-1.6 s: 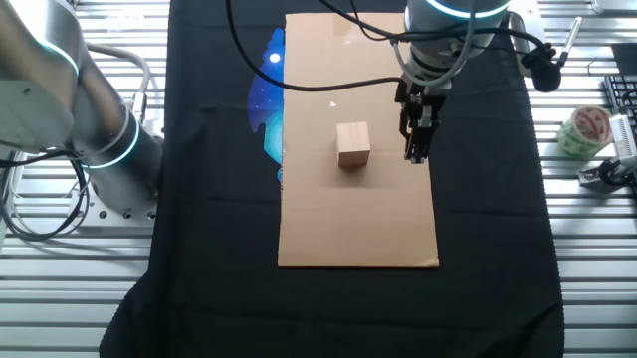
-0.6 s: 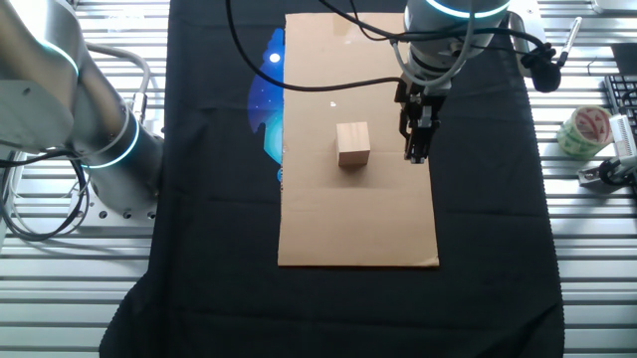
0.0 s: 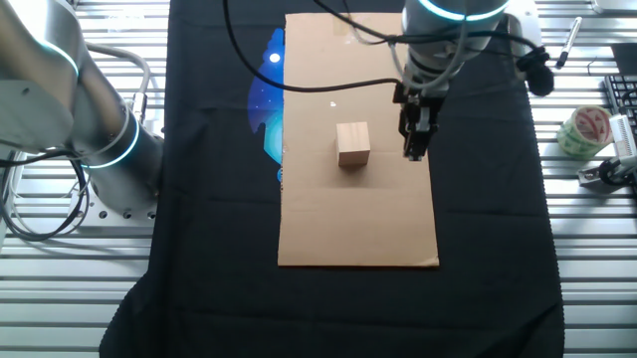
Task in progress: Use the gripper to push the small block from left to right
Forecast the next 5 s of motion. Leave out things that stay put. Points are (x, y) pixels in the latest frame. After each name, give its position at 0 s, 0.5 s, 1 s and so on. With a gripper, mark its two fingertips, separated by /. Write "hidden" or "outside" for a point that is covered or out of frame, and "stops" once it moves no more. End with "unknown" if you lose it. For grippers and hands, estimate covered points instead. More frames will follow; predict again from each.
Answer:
gripper: (408, 104)/(412, 156) (407, 121)/(407, 146) (407, 130)/(407, 137) (408, 134)/(408, 134) (400, 138)/(400, 138) (393, 142)/(393, 142) (384, 144)/(384, 144) (376, 145)/(376, 145) (374, 150)/(374, 150) (373, 152)/(373, 152) (373, 155)/(373, 155)

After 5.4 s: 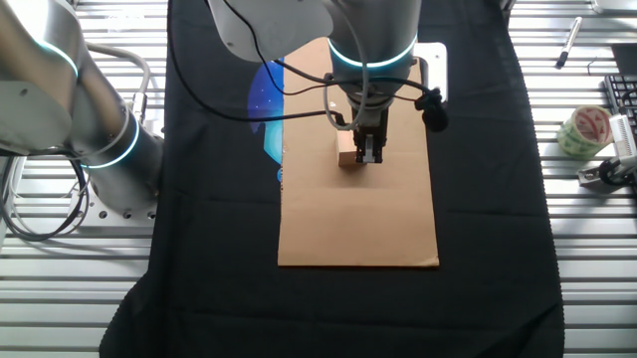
gripper: (371, 155)/(371, 155) (372, 155)/(372, 155) (371, 155)/(371, 155) (372, 156)/(372, 156) (371, 155)/(371, 155) (371, 155)/(371, 155) (372, 156)/(372, 156) (371, 155)/(371, 155) (371, 156)/(371, 156) (364, 162)/(364, 162) (355, 164)/(355, 164)

